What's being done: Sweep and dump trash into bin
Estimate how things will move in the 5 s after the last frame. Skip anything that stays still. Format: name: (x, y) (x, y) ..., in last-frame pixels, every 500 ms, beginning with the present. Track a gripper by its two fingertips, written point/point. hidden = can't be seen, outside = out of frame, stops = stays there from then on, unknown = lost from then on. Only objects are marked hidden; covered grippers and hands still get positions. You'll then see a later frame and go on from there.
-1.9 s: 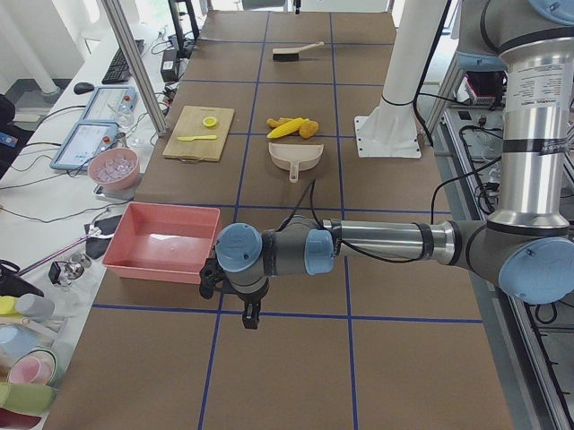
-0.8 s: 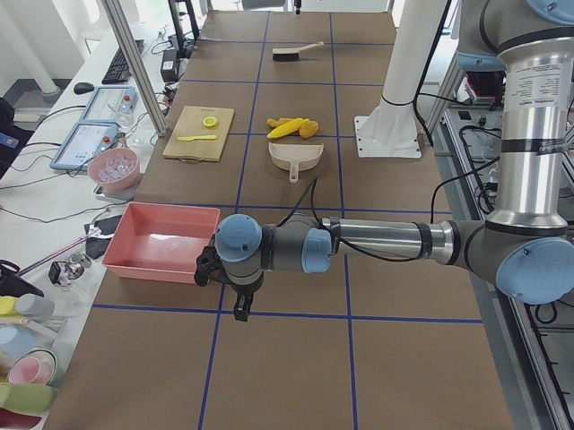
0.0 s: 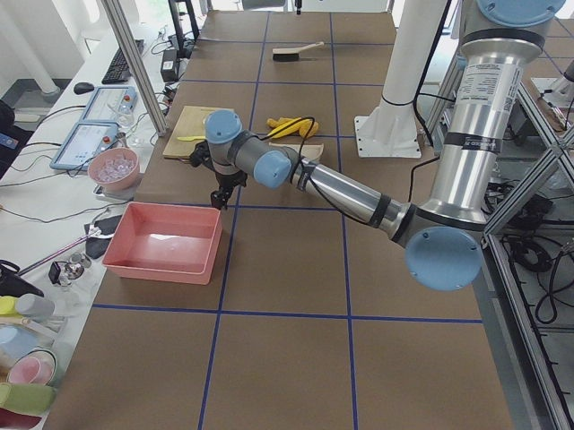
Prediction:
robot's left gripper: (224, 210)/(242, 189) (231, 164)/(251, 149) (244, 146)/(267, 135) (254, 144)/(277, 136) (271, 142)/(294, 137) (278, 145)/(301, 143) (279, 163)/(302, 163) (275, 165)/(297, 165) (276, 164)/(298, 164) stops
robot's right gripper: (299, 13)/(297, 5) (298, 13)/(296, 5) (297, 13)/(295, 5) (292, 14)/(293, 6) (291, 23)/(292, 15) (299, 36)/(301, 29) (304, 42)/(306, 36) (305, 47)/(307, 41) (312, 52)/(313, 45) (316, 51)/(316, 48) (318, 50)/(318, 48)

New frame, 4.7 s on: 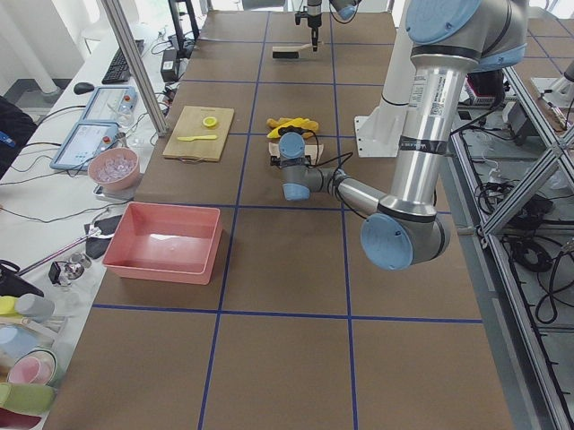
beige hand brush with black bristles: (293, 50) (293, 64) (293, 79) (293, 93) (294, 102) (294, 111) (294, 119) (295, 123) (295, 121) (295, 119) (300, 121)
yellow corn cob: (287, 128) (287, 128) (287, 128) (287, 128) (290, 129) (293, 131) (296, 133) (299, 135) stops
orange-brown potato: (309, 129) (309, 129) (309, 129) (309, 129) (310, 130) (312, 131) (315, 133) (320, 135) stops
tan ginger root: (281, 123) (281, 123) (281, 123) (281, 123) (282, 126) (283, 129) (284, 133) (285, 138) stops
robot's right gripper: (315, 50)/(315, 48) (322, 53)/(321, 51) (328, 72)/(327, 69) (324, 88)/(322, 84) (320, 99)/(318, 96) (320, 109)/(318, 106) (325, 114)/(323, 111) (326, 117)/(325, 114) (322, 101)/(320, 97) (321, 107)/(319, 104) (331, 115)/(330, 112)

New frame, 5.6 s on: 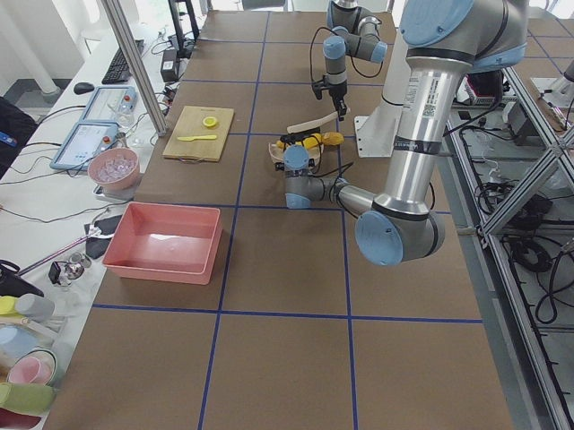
beige hand brush with black bristles: (310, 126) (304, 122) (309, 112) (316, 102) (324, 100) (331, 104) (336, 107) (339, 112) (338, 117) (332, 118) (325, 109)
yellow corn cob: (306, 143) (310, 145) (310, 145) (310, 145) (310, 145) (310, 145) (309, 145) (300, 144) (287, 143) (289, 146) (290, 152)
tan ginger root: (283, 145) (283, 147) (283, 147) (283, 147) (283, 147) (283, 147) (282, 146) (277, 143) (271, 139) stops
robot's left gripper: (284, 167)/(305, 165) (284, 167)/(305, 165) (284, 167)/(305, 165) (283, 168)/(305, 166) (283, 168)/(305, 166) (284, 168)/(305, 166) (285, 167)/(304, 165) (291, 167)/(299, 166) (292, 170)/(300, 170) (297, 173)/(305, 173) (300, 180)/(308, 180)
robot's right gripper: (341, 119)/(339, 116) (335, 114)/(333, 111) (328, 100)/(326, 97) (344, 90)/(342, 87) (357, 88)/(355, 85) (356, 85)/(351, 83) (349, 85)/(343, 84) (343, 90)/(337, 90) (339, 93)/(333, 94) (333, 94)/(327, 95) (323, 87)/(317, 88)

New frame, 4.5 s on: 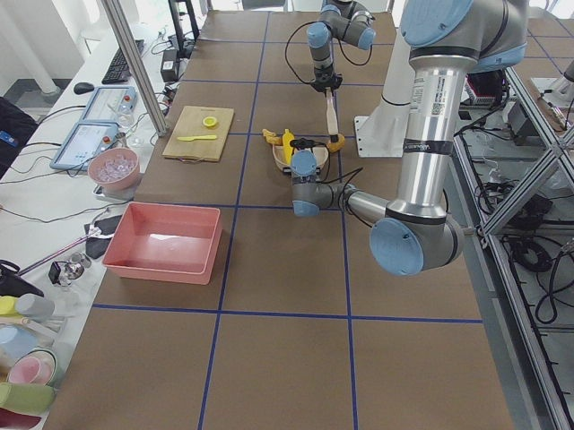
beige hand brush with black bristles: (332, 118) (324, 108) (317, 98) (314, 92) (325, 100) (336, 107) (334, 113) (320, 117) (306, 118) (297, 107) (299, 98)
beige dustpan: (300, 159) (302, 165) (304, 171) (305, 176) (305, 176) (305, 176) (305, 176) (306, 176) (306, 176) (304, 176) (300, 176)
yellow corn cob: (289, 146) (290, 152) (292, 158) stops
orange-brown potato: (335, 142) (331, 141) (328, 139) (326, 138) (326, 138) (326, 138) (320, 138) (311, 137) stops
robot's left gripper: (297, 173)/(305, 174) (300, 180)/(308, 181) (302, 187)/(310, 188) (298, 191)/(312, 191) (293, 191)/(316, 190) (293, 192)/(315, 191) (292, 193)/(314, 191) (291, 193)/(313, 192) (290, 192)/(313, 191) (283, 191)/(305, 189) (281, 191)/(301, 189)
robot's right gripper: (333, 94)/(327, 95) (322, 87)/(317, 87) (312, 78)/(306, 78) (320, 62)/(314, 63) (336, 68)/(330, 69) (344, 81)/(339, 82) (339, 96)/(333, 97) (327, 99)/(321, 100) (315, 97)/(309, 97) (304, 87)/(299, 87) (318, 70)/(314, 68)

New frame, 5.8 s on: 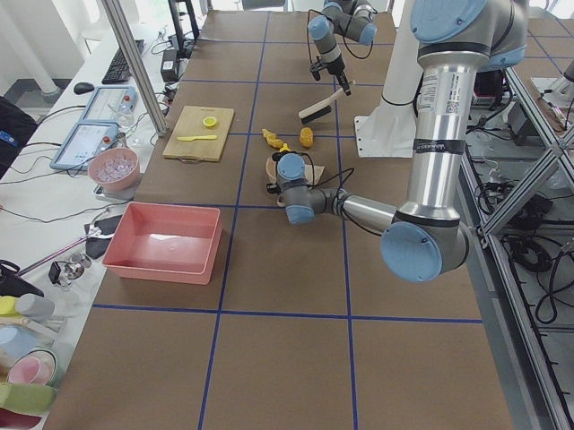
beige hand brush with black bristles: (322, 107) (326, 113) (330, 119) (334, 122) (337, 124) (334, 127) (330, 131) (326, 134) (325, 135) (322, 133) (320, 131)
beige dustpan: (293, 175) (287, 174) (282, 173) (279, 173) (278, 172) (278, 170) (277, 168) (277, 167) (278, 167) (279, 170) (281, 173)
yellow corn cob: (283, 159) (275, 160) (268, 160) (264, 160) (264, 160) (263, 159) (263, 158) (263, 157) (264, 156) (264, 160) (265, 163)
orange-brown potato: (307, 137) (308, 139) (309, 141) (310, 142) (311, 143) (311, 145) (311, 146) (310, 148) (309, 150) hidden hidden
robot's left gripper: (278, 192)/(292, 191) (275, 195)/(288, 193) (269, 193)/(282, 192) (266, 193)/(279, 191) (265, 191)/(279, 190) (263, 188)/(280, 187) (264, 185)/(277, 184) (266, 183)/(279, 182) (269, 182)/(281, 181) (278, 186)/(288, 186) (282, 187)/(291, 187)
robot's right gripper: (349, 93)/(348, 90) (351, 109)/(350, 106) (359, 110)/(358, 107) (362, 112)/(361, 109) (365, 112)/(365, 110) (365, 117)/(365, 114) (358, 125)/(358, 122) (354, 131)/(355, 127) (353, 132)/(354, 129) (353, 133)/(354, 130) (351, 128)/(353, 125)

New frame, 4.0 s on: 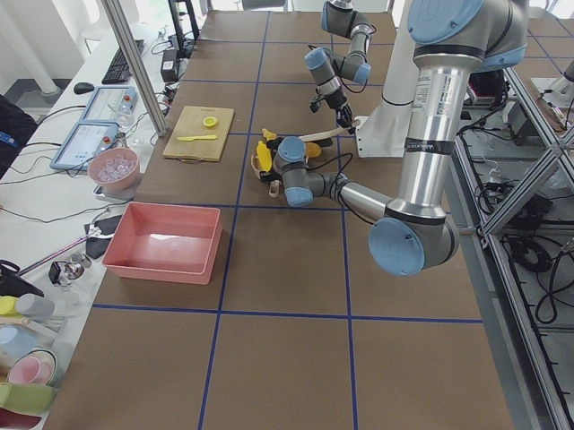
beige hand brush with black bristles: (325, 135) (322, 133) (320, 131) (318, 128) (318, 122) (320, 119) (324, 118) (324, 118) (322, 120) (320, 123) (318, 131)
beige dustpan: (278, 167) (279, 170) (281, 172) (283, 175) (286, 177) (290, 177) (294, 176) stops
yellow corn cob: (264, 156) (264, 159) (265, 163) (266, 166) (270, 166) (274, 166) (278, 164) stops
robot's left gripper: (268, 182)/(281, 181) (277, 186)/(288, 185) (282, 187)/(291, 187) (285, 187)/(292, 187) (287, 188)/(295, 188) (292, 189)/(300, 190) stops
robot's right gripper: (353, 132)/(354, 129) (353, 133)/(354, 130) (352, 128)/(353, 125) (346, 122)/(347, 119) (345, 114)/(346, 111) (347, 108)/(349, 106) (350, 107)/(352, 105) (353, 109)/(355, 107) (350, 110)/(352, 108) (346, 118)/(348, 115) (344, 125)/(346, 122)

